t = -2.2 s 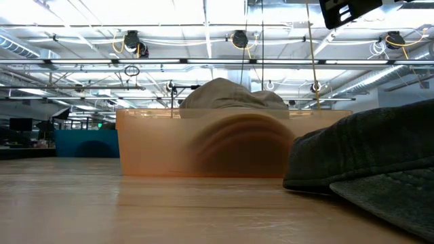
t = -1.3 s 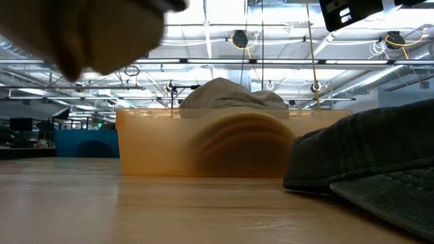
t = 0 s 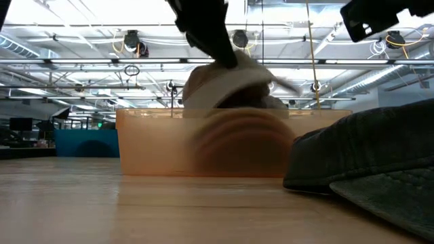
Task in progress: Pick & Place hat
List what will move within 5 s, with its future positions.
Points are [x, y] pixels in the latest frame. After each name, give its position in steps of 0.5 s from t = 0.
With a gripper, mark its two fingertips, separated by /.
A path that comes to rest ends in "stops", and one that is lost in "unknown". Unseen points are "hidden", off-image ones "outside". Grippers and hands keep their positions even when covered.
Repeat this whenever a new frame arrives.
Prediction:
beige cap: [233, 85] [241, 88] [241, 90] [241, 90] [235, 90] [233, 94] [233, 100] [228, 109] [227, 110] [236, 98] [239, 95]
translucent orange bin: [234, 143] [234, 143] [234, 143] [234, 143] [231, 142] [230, 142] [230, 142] [223, 143] [215, 143] [238, 142] [244, 142]
stack of beige caps: [237, 128] [237, 128] [237, 128] [237, 128] [235, 128] [235, 129] [235, 130] [228, 133] [225, 134] [243, 132] [248, 131]
robot's left gripper: [234, 67]/[234, 66] [245, 58]/[246, 54] [235, 62]/[237, 60] [218, 50]/[220, 49] outside outside outside outside outside [176, 24]/[179, 23] [187, 31]/[189, 29]
robot's right gripper: outside/[352, 11] [364, 3]/[344, 18] [331, 24]/[319, 35] [281, 38]/[274, 48] [249, 58]/[245, 66] [267, 11]/[262, 19] [242, 78]/[240, 82] [239, 126]/[239, 127] [249, 144]/[249, 146] [265, 63]/[259, 71] [273, 22]/[266, 33]

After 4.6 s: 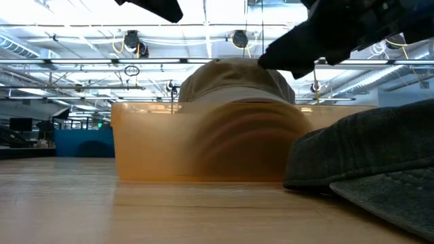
dark gray cap: [387, 164] [387, 164] [387, 164] [387, 164] [387, 164] [387, 164] [387, 164] [388, 164] [393, 163] [399, 158] [406, 134]
robot's left gripper: [181, 23]/[183, 21] [190, 34]/[192, 32] [210, 44]/[212, 44] [191, 49]/[192, 49] [180, 28]/[181, 27] outside outside outside outside stops
robot's right gripper: [268, 55]/[261, 64] [272, 24]/[266, 34] [265, 39]/[262, 43] [301, 16]/[293, 26] outside outside outside outside outside outside outside

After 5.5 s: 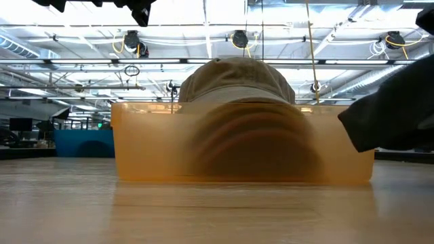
beige cap: [239, 95] [231, 97] stops
dark gray cap: [412, 110] [418, 109] [411, 97] [374, 90] [331, 86] [287, 84] [258, 97] [227, 107] [214, 107] [209, 103] [205, 101]
robot's left gripper: outside outside outside outside outside outside [173, 26]/[173, 25] [170, 42]/[171, 42] [178, 83]/[178, 83] [197, 85]/[197, 87] [201, 92]/[199, 98]
robot's right gripper: outside outside outside [395, 66]/[395, 66] [335, 74]/[335, 74] [282, 63]/[282, 63] [261, 88]/[261, 88] [236, 108]/[236, 108] [223, 116]/[223, 116] [218, 104]/[218, 104] [216, 101]/[216, 100]

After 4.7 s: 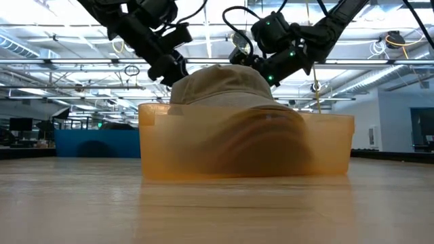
dark gray cap: [207, 102] [204, 101] [201, 99] [173, 97] [134, 97] [118, 101] [115, 107] [116, 118] [114, 126] stops
robot's left gripper: [197, 89]/[195, 93] [205, 98]/[202, 103] [203, 97]/[203, 98] [181, 94]/[181, 94] [136, 82]/[136, 82] [129, 89]/[129, 89] [125, 96]/[125, 96] [129, 95]/[129, 95] [142, 84]/[143, 86] [158, 90]/[155, 95] [164, 119]/[160, 133]
robot's right gripper: [219, 104]/[219, 104] [216, 101]/[216, 101] [216, 101]/[216, 101] [221, 95]/[221, 94] [222, 88]/[222, 87] [221, 88]/[222, 87] [221, 89]/[221, 88] [221, 89]/[221, 88] [220, 89]/[220, 88] [219, 85]/[219, 84] [219, 83]/[219, 83]

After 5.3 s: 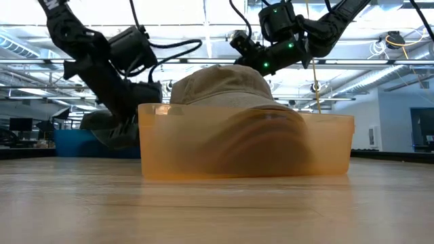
dark gray cap: [114, 127] [114, 127] [114, 124] [116, 111] [122, 94] [111, 88] [113, 83] [117, 82] [120, 82] [123, 81] [114, 98]
robot's left gripper: [155, 125]/[151, 148] [153, 127]/[152, 148] [152, 121]/[150, 135] [147, 103]/[146, 111] [138, 65]/[138, 67] [122, 55]/[122, 57] [118, 47]/[118, 47] [108, 44]/[108, 44] [120, 57]/[120, 58] [125, 49]/[125, 50] [122, 71]/[122, 73]
robot's right gripper: [217, 85]/[217, 84] [217, 89]/[217, 88] [217, 91]/[218, 90] [217, 91]/[218, 90] [219, 94]/[219, 94] [220, 97]/[220, 97] [218, 95]/[219, 95] [220, 100]/[221, 99] stops

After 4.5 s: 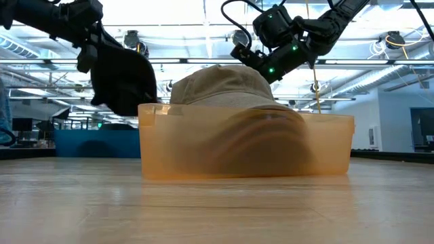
dark gray cap: [123, 81] [114, 98] [120, 102] [114, 108] [112, 111] [112, 110] [113, 120] [108, 121] [119, 113] [120, 109] [119, 108]
robot's left gripper: [125, 49]/[125, 50] [122, 71]/[122, 73] [130, 75]/[130, 76] [121, 85]/[121, 87] [117, 86]/[118, 88] [117, 85]/[119, 86] [118, 102]/[125, 103] [107, 111]/[112, 114] [119, 105]/[120, 106] [115, 92]/[115, 93] [119, 97]/[120, 97]

